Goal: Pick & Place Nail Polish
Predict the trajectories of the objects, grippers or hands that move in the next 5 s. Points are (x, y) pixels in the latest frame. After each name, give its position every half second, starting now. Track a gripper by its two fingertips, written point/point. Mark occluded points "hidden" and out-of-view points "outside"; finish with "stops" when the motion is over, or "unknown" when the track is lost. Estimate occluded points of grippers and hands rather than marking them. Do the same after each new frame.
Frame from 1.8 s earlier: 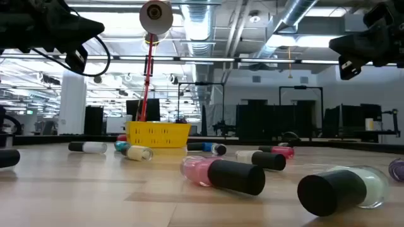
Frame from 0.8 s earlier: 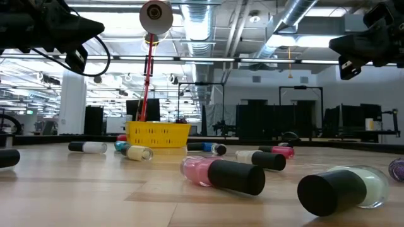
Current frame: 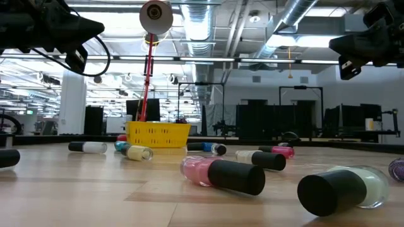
white nail polish bottle: (88, 148) (88, 148) (88, 148) (88, 148) (88, 148) (88, 148) (88, 148) (88, 148) (88, 148) (90, 140) (138, 86)
robot's left gripper: (104, 29)/(104, 29) (104, 20)/(104, 20) outside outside (96, 52)/(78, 36) (100, 116)/(85, 107) (94, 135)/(77, 133) (94, 151)/(76, 154) (96, 159)/(87, 162) (99, 152)/(96, 151) (155, 79)/(157, 72)
robot's right gripper: (330, 45)/(330, 45) (330, 45)/(330, 45) (325, 42)/(325, 42) (324, 15)/(324, 15) (318, 28)/(318, 28) stops

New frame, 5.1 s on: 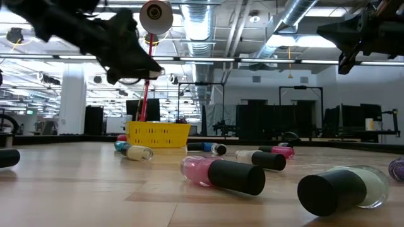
white nail polish bottle: (150, 73) (150, 108) hidden hidden hidden hidden hidden hidden hidden hidden hidden
robot's left gripper: (158, 77)/(160, 71) (156, 112)/(159, 110) (153, 132)/(156, 131) (162, 94)/(168, 87) (146, 42)/(153, 30) (147, 43)/(153, 31) (147, 43)/(153, 31) stops
robot's right gripper: (318, 30)/(318, 30) (317, 33)/(317, 33) (317, 32)/(317, 32) (310, 47)/(310, 47) (290, 84)/(290, 84) (285, 135)/(299, 135) (277, 155)/(293, 154) (283, 158)/(287, 158) (276, 134)/(278, 134) (270, 113)/(264, 114) (281, 152)/(270, 151)

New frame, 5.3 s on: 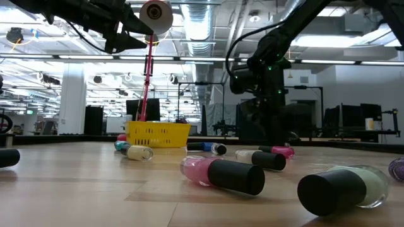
clear nail polish bottle: (279, 146) (285, 146) (219, 88) (185, 104) (158, 117) (158, 122) hidden hidden hidden hidden hidden
robot's left gripper: (146, 46)/(153, 34) (146, 46)/(152, 34) (146, 46)/(152, 35) (140, 34)/(146, 22) (137, 30)/(142, 17) (137, 30)/(142, 17) (137, 30)/(142, 17) (140, 34)/(142, 20) (152, 86)/(140, 81) (144, 126)/(124, 125) (135, 149)/(116, 153)
robot's right gripper: (281, 159)/(274, 158) (273, 153)/(271, 153) (205, 82)/(205, 82) (149, 88)/(150, 89) (148, 108)/(149, 109) (152, 116)/(153, 117) (153, 105)/(156, 107) (210, 6)/(211, 12) outside outside outside

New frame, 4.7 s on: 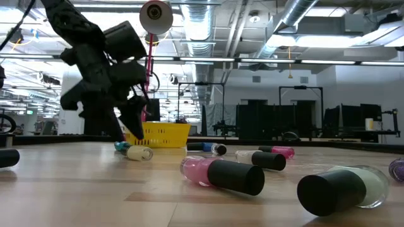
teal nail polish bottle: (122, 146) (122, 146) (119, 146) (129, 124) (138, 103) (144, 90) hidden hidden hidden hidden hidden
robot's left gripper: (141, 138)/(123, 141) (133, 149)/(116, 151) (124, 150)/(118, 152) (129, 125)/(124, 125) (145, 70)/(146, 68) (149, 106)/(152, 106) (150, 121)/(152, 121) (149, 123)/(151, 124) (151, 117)/(155, 115) (153, 59)/(156, 50) (140, 27)/(141, 13)
robot's right gripper: outside outside outside outside (312, 13)/(312, 13) (308, 17)/(308, 17) (307, 23)/(307, 23) (301, 48)/(300, 49) (297, 76)/(298, 83) (280, 98)/(284, 101) (252, 133)/(269, 137)

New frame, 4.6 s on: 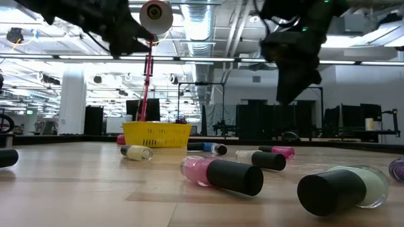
hot pink nail polish bottle: (277, 151) (277, 151) (277, 151) (250, 128) (224, 105) (184, 84) (166, 103) (167, 116) hidden hidden hidden
robot's left gripper: (150, 50)/(153, 39) (138, 23)/(139, 9) (135, 17)/(135, 5) (135, 21)/(134, 9) stops
robot's right gripper: (277, 103)/(281, 107) (247, 142)/(265, 146) (259, 166)/(270, 165) (263, 162)/(266, 162) (223, 113)/(226, 113) (171, 78)/(173, 80) (159, 99)/(161, 100) (157, 113)/(160, 114) (159, 114)/(162, 115) (158, 113)/(165, 115) (196, 76)/(207, 82)

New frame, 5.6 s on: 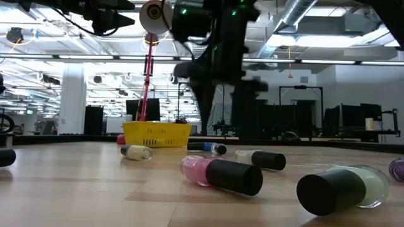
dark nail polish bottle: (219, 149) (219, 149) (206, 132) (193, 114) (181, 96) (167, 98) (167, 117) (167, 115) (164, 118) hidden hidden
robot's right gripper: (203, 127)/(231, 130) (200, 155)/(226, 157) (212, 159)/(221, 159) (204, 133)/(213, 135) (172, 97)/(179, 101) (160, 96)/(166, 99) (159, 116)/(165, 117) (160, 113)/(166, 115) (157, 118)/(162, 118) (158, 121)/(165, 121) (156, 121)/(166, 122)

